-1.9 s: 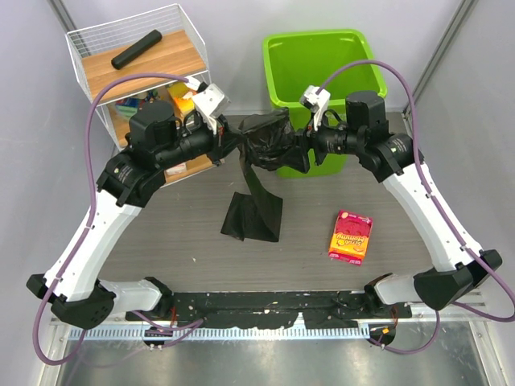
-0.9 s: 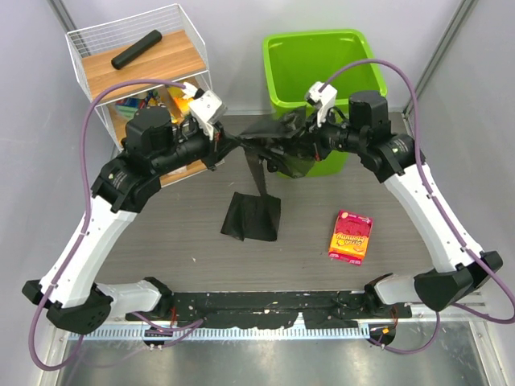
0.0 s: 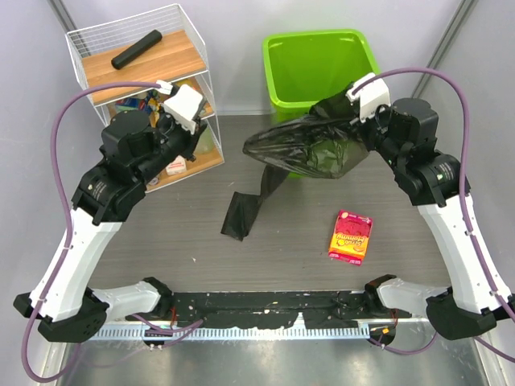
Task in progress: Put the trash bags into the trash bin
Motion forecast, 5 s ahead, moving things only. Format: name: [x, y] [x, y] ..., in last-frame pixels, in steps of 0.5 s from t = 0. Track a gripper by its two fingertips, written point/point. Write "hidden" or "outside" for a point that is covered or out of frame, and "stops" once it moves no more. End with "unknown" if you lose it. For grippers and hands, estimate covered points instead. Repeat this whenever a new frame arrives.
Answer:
black trash bag: [298, 155] [295, 180] [294, 187] [293, 189] [292, 193] [290, 196] [289, 196] [291, 172] [291, 157] [289, 164] [287, 171]
robot's left gripper: [207, 123]/[208, 124] [253, 121]/[274, 147] [292, 149]/[308, 177] [302, 162]/[302, 162] [297, 159]/[297, 159] [293, 156]/[293, 156] [287, 153]/[287, 153] [238, 129]/[238, 129] [201, 118]/[201, 118] [204, 128]/[205, 128] [217, 116]/[235, 129]
robot's right gripper: [364, 119]/[364, 119] [333, 138]/[333, 138] [330, 137]/[330, 137] [329, 141]/[329, 141] [323, 159]/[335, 147] [325, 177]/[336, 164] [328, 178]/[328, 178] [353, 159]/[353, 159] [375, 141]/[375, 141] [370, 142]/[370, 142] [340, 142]/[340, 142]

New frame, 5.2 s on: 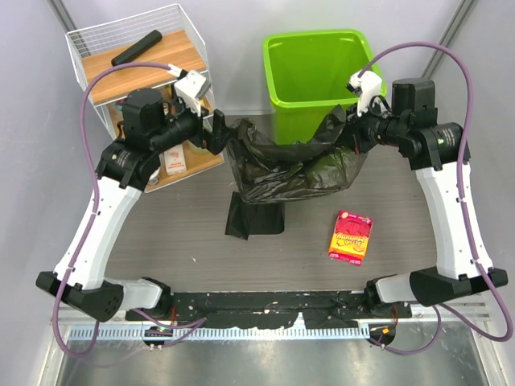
black trash bag: [286, 173] [285, 167] [282, 169] [265, 179] [250, 182] [246, 176] stops
robot's left gripper: [210, 112]/[236, 131] [206, 101]/[231, 131] [218, 126]/[218, 126] [215, 104]/[215, 104] [239, 100]/[239, 101] [240, 95]/[240, 95] [246, 96]/[246, 96] [245, 91]/[245, 92] [246, 100]/[246, 100] [226, 91]/[226, 91] [233, 92]/[234, 92]
robot's right gripper: [338, 138]/[338, 138] [334, 137]/[334, 137] [338, 133]/[339, 133] [331, 161]/[349, 145] [277, 179]/[288, 156] [263, 184]/[274, 164] [249, 189]/[260, 170] [242, 188]/[255, 173] [253, 173]/[257, 168] [266, 166]/[269, 162] [255, 186]/[265, 169]

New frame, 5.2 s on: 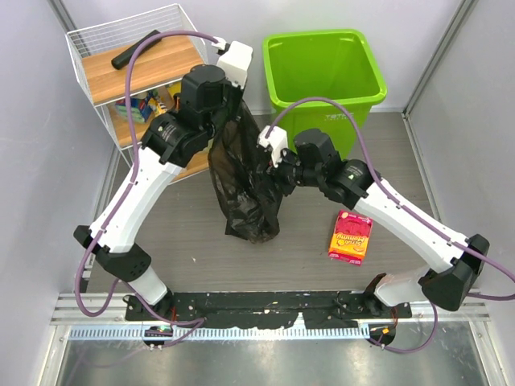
black trash bag: [244, 175] [241, 174] [251, 178] [260, 183] [259, 184] [255, 182] [260, 180] [274, 173] [280, 175] [276, 174] [272, 161]
robot's left gripper: [235, 93]/[236, 93] [236, 94]/[237, 94] [230, 99]/[230, 99] [233, 101]/[233, 101] [242, 104]/[242, 104] [244, 103]/[244, 103] [240, 114]/[240, 115] [233, 122]/[235, 124] [218, 102]/[248, 123] [240, 113]/[265, 147] [310, 181]/[315, 215]
robot's right gripper: [257, 190]/[268, 174] [252, 190]/[263, 179] [279, 160]/[288, 153] [286, 153]/[301, 142] [282, 178]/[299, 157] [266, 197]/[282, 182] [282, 173]/[282, 173] [320, 135]/[320, 135] [307, 129]/[307, 129] [293, 121]/[293, 121] [296, 108]/[296, 108]

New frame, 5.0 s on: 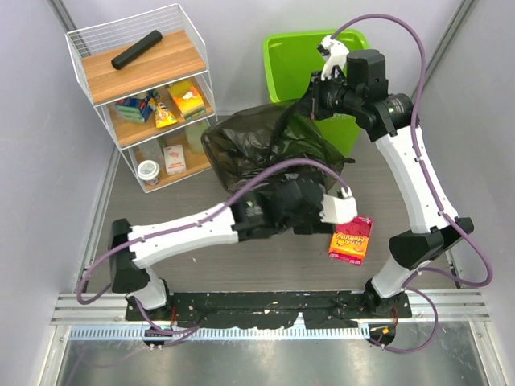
black trash bag: [272, 161] [272, 161] [272, 159] [285, 158] [294, 165] [295, 169] [295, 170] [289, 173] [286, 174] [272, 165] [255, 151]
robot's left gripper: [307, 180]/[314, 214] [316, 174]/[319, 201] [306, 193]/[306, 193] [264, 213]/[264, 214] [234, 237]/[234, 237] [242, 237]/[241, 243] [273, 210]/[269, 243] [271, 114]/[291, 145] [286, 115]/[299, 141] [288, 131]/[288, 131] [247, 64]/[248, 65]
robot's right gripper: [295, 108]/[295, 108] [295, 108]/[295, 108] [304, 110]/[304, 110] [348, 110]/[348, 110] [394, 106]/[394, 106] [386, 104]/[386, 104] [378, 96]/[378, 96] [372, 102]/[372, 102] [369, 109]/[369, 109] [367, 112]/[368, 112] [354, 134]/[373, 119]

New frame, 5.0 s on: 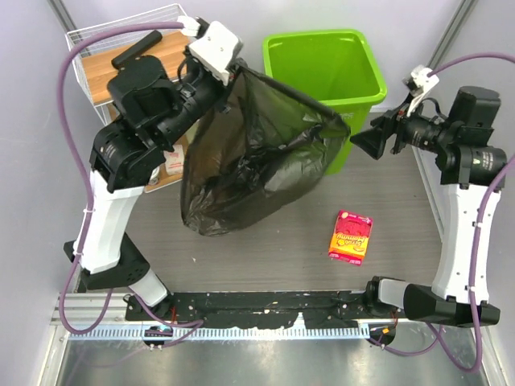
black trash bag: [253, 150] [247, 129] [238, 135] [223, 160] [224, 160] [223, 160] [223, 155] [224, 147] [243, 122] [271, 85] [303, 86]
robot's left gripper: [244, 61]/[245, 61] [237, 37]/[237, 37] [202, 42]/[202, 42] [219, 47]/[219, 47] [220, 47]/[220, 47] [217, 46]/[217, 47] [214, 44]/[215, 45] [204, 42]/[204, 43] [181, 38]/[182, 38] [223, 29]/[223, 29] [256, 27]/[256, 27]
robot's right gripper: [352, 137]/[371, 122] [291, 179]/[301, 163] [266, 165]/[273, 147] [247, 182]/[248, 161] [258, 191]/[262, 166] [281, 195]/[287, 168] [263, 211]/[267, 189] [249, 195]/[249, 195] [272, 94]/[272, 94] [329, 4]/[329, 4] [329, 56]/[343, 46]

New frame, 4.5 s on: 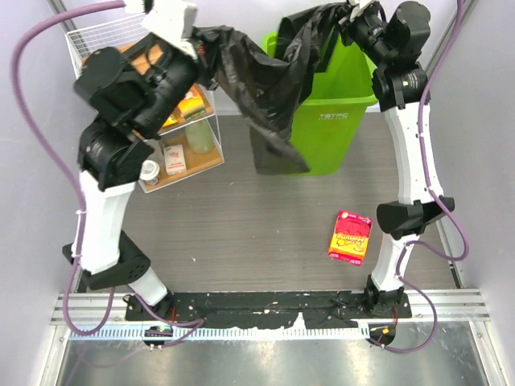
black trash bag: [274, 82] [306, 87] [301, 85] [297, 85] [290, 88] [271, 99] [250, 124] [233, 154] [241, 148] [250, 139] [260, 146]
green plastic trash bin: [319, 98] [319, 98] [319, 98] [319, 97] [326, 95] [330, 104] [309, 131] [282, 159] stops
robot's left gripper: [229, 28]/[229, 28] [255, 25]/[255, 25] [247, 16]/[247, 16] [247, 16]/[247, 17] [246, 19]/[246, 20] [233, 29]/[234, 29] [214, 38]/[214, 38] [195, 48]/[195, 48] [229, 44]/[229, 44] [239, 46]/[239, 46] [270, 56]/[270, 56]
robot's right gripper: [332, 5]/[332, 5] [329, 59]/[344, 47] [354, 69]/[377, 47] [341, 106]/[355, 85] [340, 108]/[346, 95] [338, 116]/[340, 109] [312, 167]/[313, 160] [299, 195]/[299, 187] [300, 191]/[304, 170] [330, 155]/[347, 122] [320, 142]/[334, 108]

